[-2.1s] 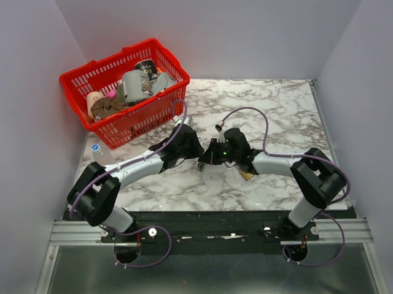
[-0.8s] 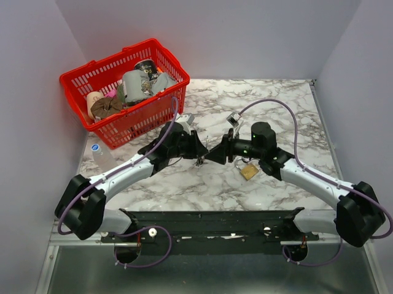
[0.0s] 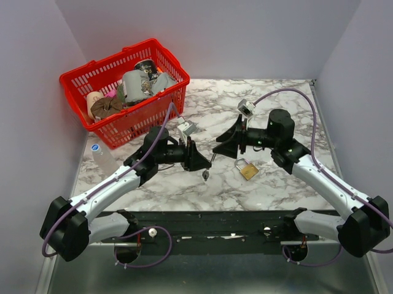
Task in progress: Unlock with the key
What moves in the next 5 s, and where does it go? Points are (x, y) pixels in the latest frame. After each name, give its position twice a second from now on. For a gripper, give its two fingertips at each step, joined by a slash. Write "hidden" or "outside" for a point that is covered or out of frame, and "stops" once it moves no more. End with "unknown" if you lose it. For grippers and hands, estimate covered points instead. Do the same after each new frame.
small long-shackle brass padlock: (211, 161) (212, 162) (206, 163) (191, 167) (188, 162) (188, 156) (188, 155) (192, 153) stops
key with grey figurine keychain: (206, 174) (204, 174) (200, 176) (187, 179) (181, 175) (183, 170) (182, 170) hidden (182, 164) stops
robot's left gripper: (209, 161)/(211, 164) (211, 163)/(212, 166) (208, 162)/(210, 165) (181, 166)/(186, 167) (172, 168)/(172, 168) (172, 161)/(179, 161) (167, 162)/(183, 161) (170, 164)/(186, 163) (170, 161)/(188, 161) (167, 151)/(186, 151) (165, 133)/(184, 136)
robot's right gripper: (213, 150)/(216, 140) (214, 159)/(215, 150) (210, 157)/(210, 157) (188, 159)/(188, 159) (191, 157)/(191, 157) (187, 147)/(187, 147) (184, 148)/(184, 148) (193, 147)/(193, 147) (191, 146)/(192, 146) (191, 144)/(200, 142) (202, 145)/(212, 140)

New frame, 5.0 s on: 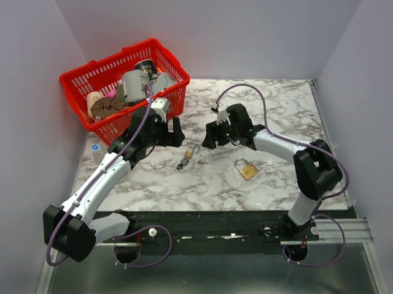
small silver keys on a ring: (201, 162) hidden hidden hidden hidden hidden (207, 165) (209, 161) (212, 163) (215, 166) (215, 166)
robot's left gripper: (165, 133)/(184, 136) (163, 138)/(181, 140) (165, 138)/(182, 141) (166, 139)/(183, 142) (167, 140)/(184, 142) (167, 140)/(184, 142) (170, 140)/(185, 143) (188, 151)/(201, 154) (202, 151)/(213, 156) (211, 159)/(215, 163) (213, 165)/(215, 166)
robot's right gripper: (202, 146)/(212, 140) (199, 163)/(208, 155) (198, 166)/(206, 159) (197, 164)/(202, 158) (198, 160)/(198, 160) (200, 162)/(200, 162) (204, 161)/(204, 161) (206, 156)/(206, 156) (211, 158)/(211, 158) stops

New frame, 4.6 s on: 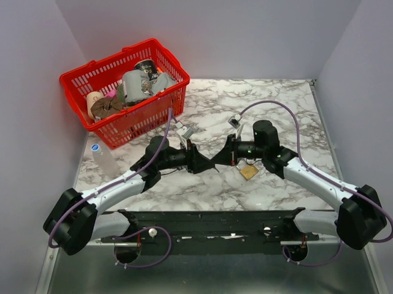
small silver keys on a ring: (215, 167) (215, 166) (215, 166) (213, 164) (211, 161) (212, 162) (218, 168) (222, 173) stops
robot's left gripper: (212, 161)/(215, 164) (214, 165)/(214, 166) (214, 167)/(214, 167) (212, 162)/(212, 162) (212, 161)/(212, 161) (209, 159)/(214, 163) (203, 159)/(215, 171) (209, 162)/(222, 178) (218, 167)/(223, 173) (223, 173)/(223, 173) (225, 173)/(225, 173)
robot's right gripper: (211, 161)/(211, 161) (210, 159)/(210, 159) (210, 160)/(213, 158) (213, 164)/(216, 161) (214, 164)/(215, 163) (215, 165)/(215, 165) (222, 171)/(222, 171) (225, 175)/(225, 175) (225, 175)/(225, 175) (226, 174)/(226, 174) (223, 171)/(226, 172)

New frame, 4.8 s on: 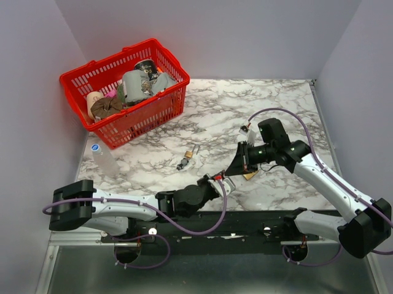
small silver keys on a ring: (222, 173) (221, 168) (220, 162) (224, 173) (223, 173) (223, 173) (223, 174) (222, 174) (222, 172) (228, 161) (252, 141)
robot's left gripper: (223, 173)/(223, 173) (223, 168)/(223, 168) (221, 165)/(221, 165) (225, 175)/(225, 175) (224, 175)/(224, 175) (224, 175)/(224, 175) (224, 176)/(224, 176) (224, 177)/(224, 177) (223, 174)/(226, 176) (212, 166)/(223, 172) (225, 164)/(236, 166)
robot's right gripper: (225, 174)/(226, 174) (224, 166)/(231, 168) (227, 169)/(230, 166) (227, 169)/(228, 166) (228, 175)/(228, 173) (227, 177)/(228, 175) (227, 178)/(227, 176) (226, 177)/(226, 176) (226, 174)/(226, 174) (228, 163)/(228, 163) (262, 139)/(262, 139)

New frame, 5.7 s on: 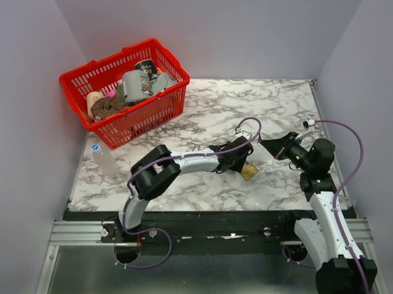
large brass padlock: (247, 170) (244, 170) (227, 160) (225, 156) (225, 156) (225, 156) (227, 157) (231, 157) hidden hidden (227, 156)
small silver keys on a ring: (259, 140) (259, 140) (259, 142) (258, 144) (257, 152) (257, 155) (257, 155) (257, 156) (251, 161) (239, 173) (232, 175)
robot's left gripper: (231, 162)/(239, 166) (233, 161)/(233, 161) (218, 151)/(218, 151) (215, 141)/(220, 146) (215, 141)/(230, 143) (213, 159)/(229, 158) (221, 154)/(236, 155) (221, 156)/(237, 161) (222, 156)/(236, 160) (221, 158)/(234, 157) (222, 159)/(235, 156)
robot's right gripper: (262, 141)/(262, 141) (262, 142)/(262, 142) (261, 143)/(261, 143) (261, 146)/(261, 146) (259, 156)/(259, 156) (260, 156)/(260, 156) (260, 157)/(260, 157) (260, 158)/(260, 158) (260, 158)/(260, 158) (239, 177)/(239, 177) (235, 176)/(235, 176)

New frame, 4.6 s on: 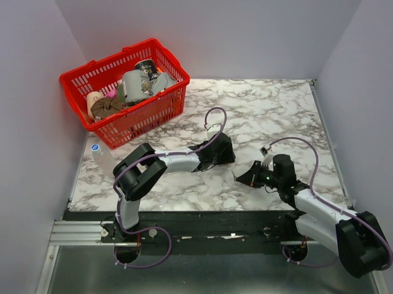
small silver keys on a ring: (235, 178) (232, 174) (232, 172) (232, 171) (232, 171) (232, 170) (232, 169) stops
robot's right gripper: (237, 178)/(237, 178) (234, 176)/(234, 176) (234, 173)/(234, 173) (234, 171)/(234, 171) (235, 171)/(235, 171) (235, 170)/(235, 170) (234, 170)/(234, 170) (233, 169)/(233, 169) (231, 165)/(231, 165) stops

